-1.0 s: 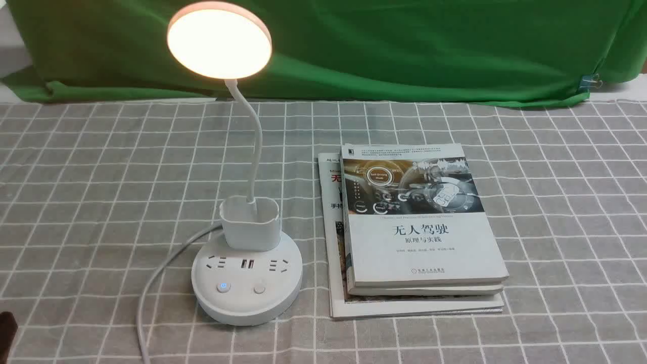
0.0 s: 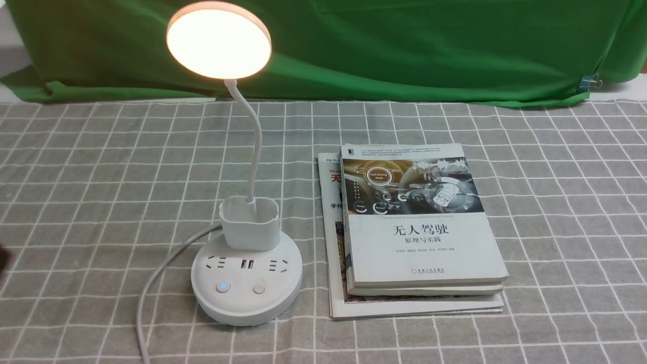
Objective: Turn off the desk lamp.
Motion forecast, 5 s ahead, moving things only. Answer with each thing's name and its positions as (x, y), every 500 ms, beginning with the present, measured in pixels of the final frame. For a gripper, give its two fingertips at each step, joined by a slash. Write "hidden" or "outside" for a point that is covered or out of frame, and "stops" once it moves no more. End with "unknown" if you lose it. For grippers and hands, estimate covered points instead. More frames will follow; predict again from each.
robot's left gripper: outside (142, 285)/(144, 286) (250, 284)/(251, 284) (262, 286)/(263, 286) (264, 289)/(265, 290) (258, 267)/(260, 267) (260, 272)/(262, 273) (262, 291)/(263, 292) (259, 265)/(260, 266) (268, 282)/(269, 283) (266, 291)/(268, 291)

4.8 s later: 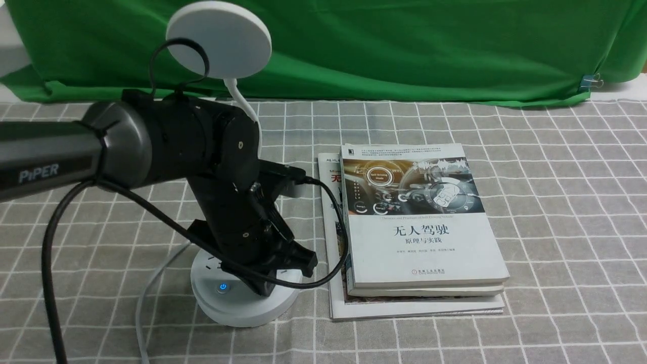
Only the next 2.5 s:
robot's left gripper: (267, 291)/(268, 292) (251, 285)/(253, 286) (196, 286)/(197, 286) (174, 280)/(175, 281) (10, 261)/(13, 262) (4, 326)/(6, 326)

